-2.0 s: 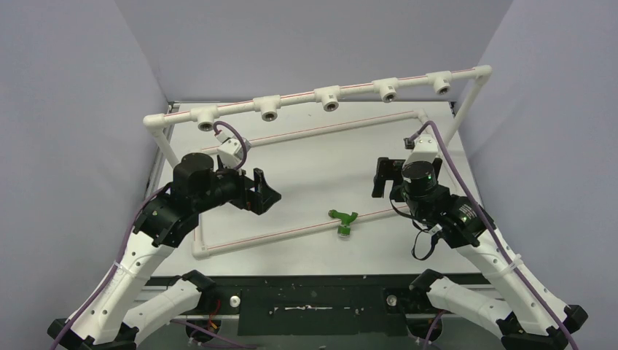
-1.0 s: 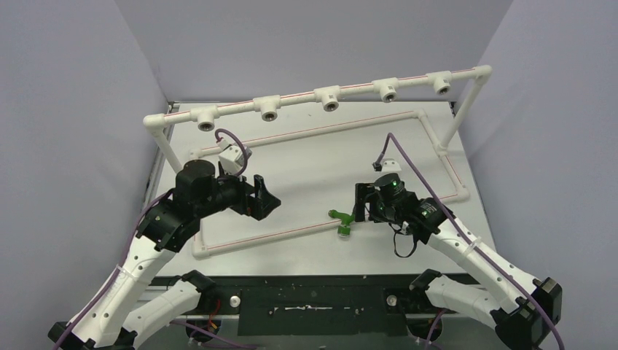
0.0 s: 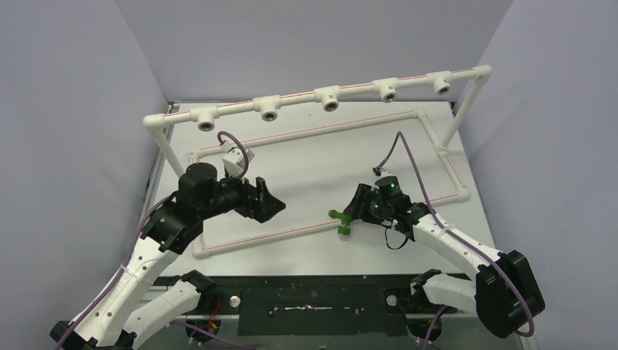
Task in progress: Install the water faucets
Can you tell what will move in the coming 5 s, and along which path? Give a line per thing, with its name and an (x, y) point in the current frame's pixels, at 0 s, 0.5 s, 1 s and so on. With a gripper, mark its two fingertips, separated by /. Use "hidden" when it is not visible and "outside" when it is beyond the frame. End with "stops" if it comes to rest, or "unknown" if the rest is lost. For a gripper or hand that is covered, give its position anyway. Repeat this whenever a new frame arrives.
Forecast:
green faucet with chrome knob: (343, 221) (342, 221) (336, 219) (317, 209) (294, 207) (294, 207) (294, 207) (293, 207) (290, 206) (289, 209) (289, 212)
robot's left gripper: (264, 192)/(285, 203) (267, 194)/(287, 203) (270, 199)/(289, 204) (279, 204)/(294, 203) (287, 201)/(293, 200) (283, 198)/(284, 198) (285, 199)/(285, 199) (285, 199)/(285, 199) (281, 192)/(282, 191) (281, 201)/(281, 199) (282, 204)/(282, 201)
robot's right gripper: (347, 212)/(357, 214) (349, 214)/(352, 215) (344, 213)/(348, 213) (327, 201)/(329, 200) (306, 198)/(306, 197) (305, 197)/(305, 196) (304, 197)/(304, 197) (305, 201)/(310, 195) (309, 205)/(317, 180) (303, 226)/(305, 194) (301, 222)/(298, 203)

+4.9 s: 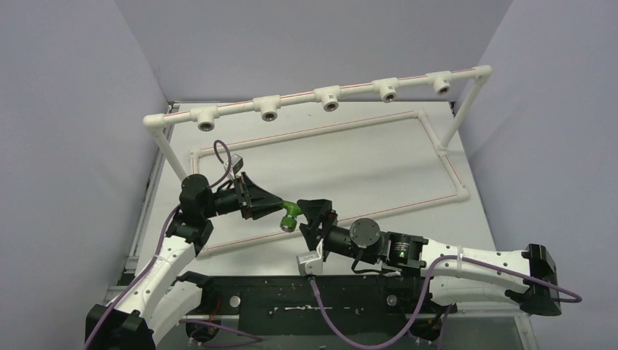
green faucet with chrome knob: (289, 212) (289, 213) (289, 211) (297, 210) (311, 200) (315, 187) (302, 193) (291, 198) stops
robot's right gripper: (300, 222)/(298, 202) (300, 208)/(299, 201) (299, 204)/(299, 201) (308, 206)/(309, 202) (324, 202)/(326, 197) (322, 199)/(324, 195) (307, 203)/(307, 200) (296, 212)/(296, 210) (294, 213)/(294, 211) (294, 214)/(294, 212) (300, 212)/(300, 199)

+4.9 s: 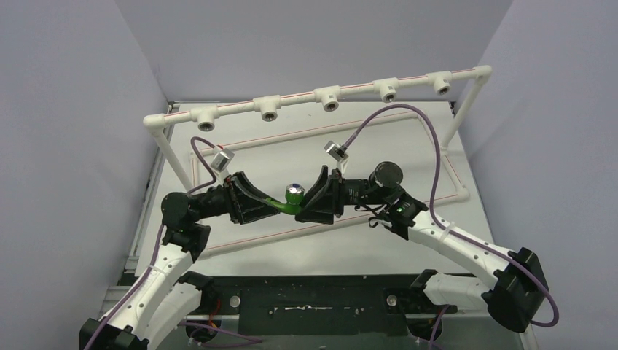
green faucet with chrome knob: (289, 201) (288, 195) (287, 195) (286, 194) (286, 193) (286, 195) (290, 191) (297, 184) (303, 177) (314, 164) (318, 153)
robot's left gripper: (281, 205)/(280, 208) (280, 200)/(280, 202) (280, 199)/(279, 201) (279, 198)/(278, 200) (279, 199)/(278, 201) (279, 200)/(278, 202) (279, 200)/(278, 202) (280, 198)/(279, 203) (268, 168)/(279, 177) (235, 113)/(258, 118) (209, 77)/(231, 76)
robot's right gripper: (296, 215)/(295, 207) (293, 214)/(297, 199) (290, 206)/(294, 197) (291, 207)/(293, 201) (292, 207)/(294, 201) (291, 206)/(294, 199) (292, 206)/(293, 202) (292, 208)/(293, 205) (308, 190)/(309, 186) (322, 172)/(325, 169) (323, 167)/(326, 164)

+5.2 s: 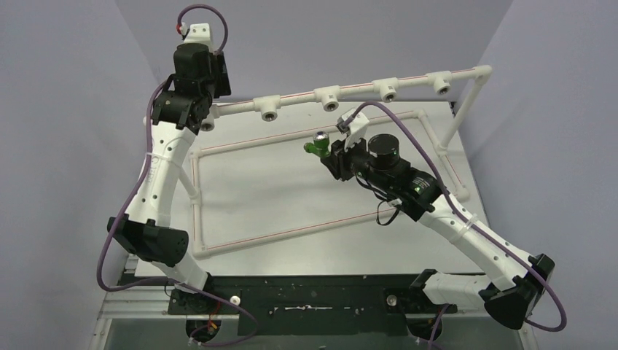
green faucet with chrome knob: (320, 148) (329, 132) (345, 112) (352, 101) (350, 99) (338, 118) (314, 137) (303, 140) (297, 141) (291, 141) (281, 146)
robot's left gripper: (204, 81)/(220, 79) (205, 85)/(209, 85) (210, 101)/(210, 101) (208, 108)/(208, 108) (210, 109)/(210, 109) (214, 112)/(214, 112) (211, 103)/(211, 103) (207, 98)/(207, 98) stops
robot's right gripper: (325, 156)/(329, 154) (333, 142)/(337, 140) (344, 120)/(348, 119) (349, 110)/(353, 109) (346, 102)/(350, 101) (337, 137)/(341, 136) (317, 148)/(321, 146) (310, 150)/(313, 148) (295, 163)/(299, 160) (295, 153)/(299, 151) (289, 155)/(293, 152)

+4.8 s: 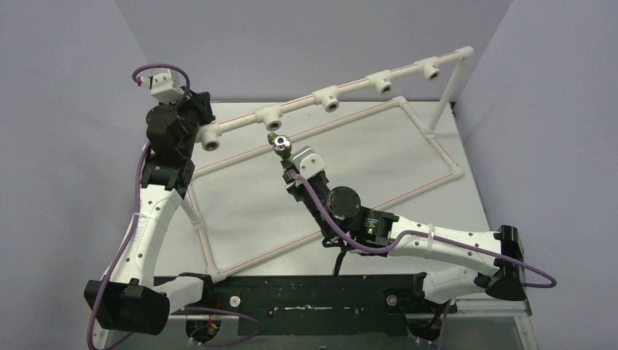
robot's right gripper: (288, 158)/(292, 155) (288, 152)/(293, 149) (286, 151)/(291, 149) (286, 150)/(290, 148) (285, 150)/(290, 147) (286, 148)/(290, 145) stops

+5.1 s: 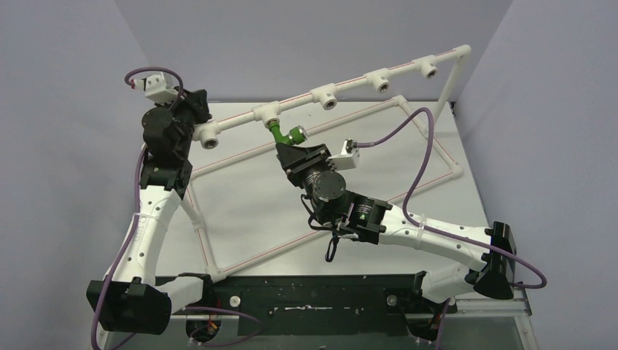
robot's left gripper: (206, 96)/(206, 96) (203, 95)/(203, 95) (201, 96)/(201, 96) (197, 96)/(197, 96) stops
robot's right gripper: (282, 144)/(285, 147) (280, 144)/(282, 148) (280, 144)/(281, 148) (279, 144)/(280, 149) (279, 145)/(280, 149) (275, 141)/(277, 152) (273, 142)/(276, 154) (281, 146)/(288, 160) (296, 150)/(313, 153) (300, 155)/(322, 132) (288, 181)/(293, 151)

